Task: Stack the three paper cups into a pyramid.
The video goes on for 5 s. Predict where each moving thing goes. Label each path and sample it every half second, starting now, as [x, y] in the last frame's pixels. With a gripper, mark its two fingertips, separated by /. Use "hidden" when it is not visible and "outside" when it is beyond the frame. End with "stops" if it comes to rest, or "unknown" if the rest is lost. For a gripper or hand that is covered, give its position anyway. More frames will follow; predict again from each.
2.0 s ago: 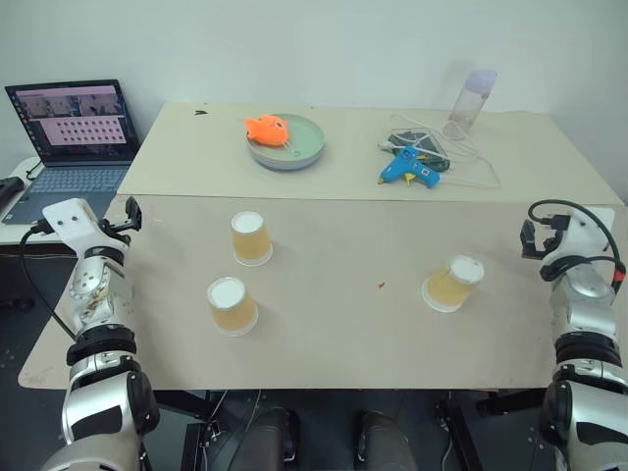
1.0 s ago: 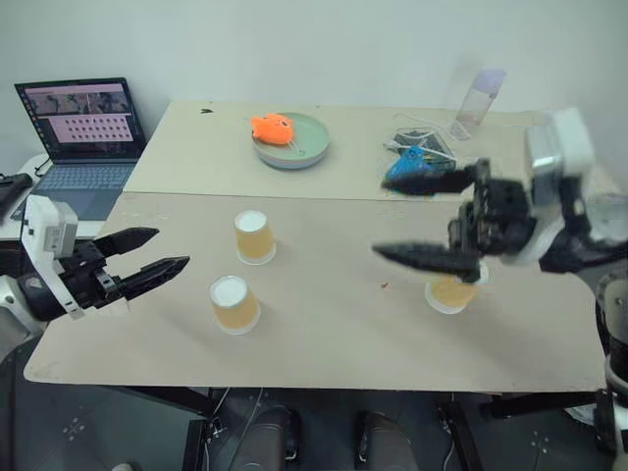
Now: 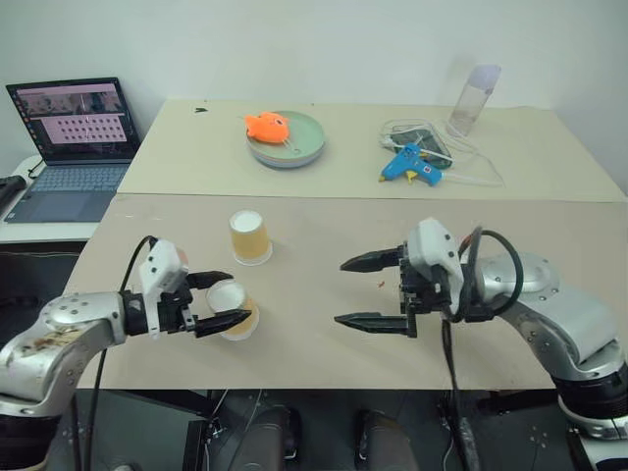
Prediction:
yellow paper cup: [233, 310] [245, 296] [258, 283] [304, 271] [379, 272] [384, 269] stops
yellow paper cup: [250, 237] [252, 237] [254, 237] [259, 235] [265, 234] hidden hidden [260, 235] [264, 234] [266, 230] [270, 228]
left gripper: [252, 312]/[234, 277] [265, 299]/[247, 265] [279, 286]/[261, 253] [325, 275]/[309, 242] [404, 275]/[390, 245] [415, 253]/[397, 218] [418, 229]/[399, 187] [290, 186]/[245, 177] [263, 235]/[222, 227] [281, 230]/[244, 217] [287, 223]/[253, 209]
right gripper: [334, 318]/[339, 268] [345, 296]/[354, 246] [357, 274]/[369, 223] [372, 255]/[389, 204] [388, 245]/[411, 195] [386, 246]/[410, 197] [385, 244]/[409, 196] [383, 243]/[405, 198] [405, 257]/[428, 224] [419, 254]/[443, 220] [425, 252]/[451, 217]

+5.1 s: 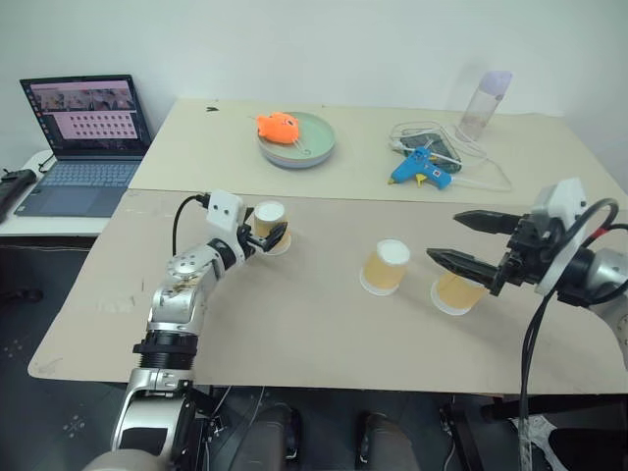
yellow paper cup: [384, 267] [384, 267] [384, 267] [385, 267] [390, 268] stops
yellow paper cup: [271, 228] [273, 228] [281, 230] [310, 244] [337, 257] [352, 263] stops
left gripper: [287, 222]/[254, 207] [293, 216]/[262, 203] [300, 217]/[274, 202] [331, 241]/[313, 214] [358, 258]/[348, 230] [372, 267]/[362, 236] [356, 269]/[349, 230] [320, 255]/[319, 208] [326, 257]/[324, 208] [326, 254]/[323, 205] [323, 251]/[319, 202]
right gripper: [426, 251]/[452, 217] [426, 251]/[453, 217] [427, 249]/[454, 216] [429, 246]/[458, 215] [439, 245]/[473, 213] [451, 241]/[487, 210] [458, 243]/[494, 214] [492, 265]/[533, 241] [472, 294]/[509, 277] [453, 281]/[491, 269] [442, 267]/[478, 255]

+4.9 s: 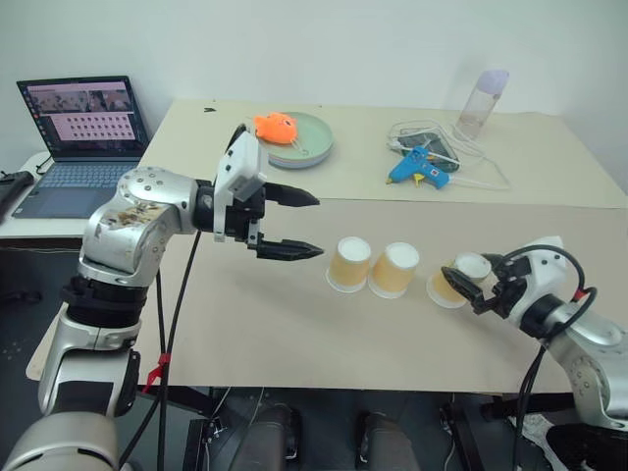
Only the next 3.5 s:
yellow paper cup: [457, 280] [459, 255] [464, 193] [399, 215] [382, 231] stops
left gripper: [324, 251]/[320, 202] [322, 253]/[317, 204] [321, 259]/[316, 212] [312, 264]/[305, 220] [312, 264]/[304, 219] [312, 263]/[304, 218] [312, 262]/[303, 218] [309, 250]/[296, 208]
right gripper: [442, 268]/[478, 255] [445, 242]/[481, 229] [449, 183]/[489, 163] [386, 210]/[412, 181] [367, 227]/[392, 198] [368, 203]/[393, 174] [370, 180]/[394, 151] [417, 126]/[452, 102]

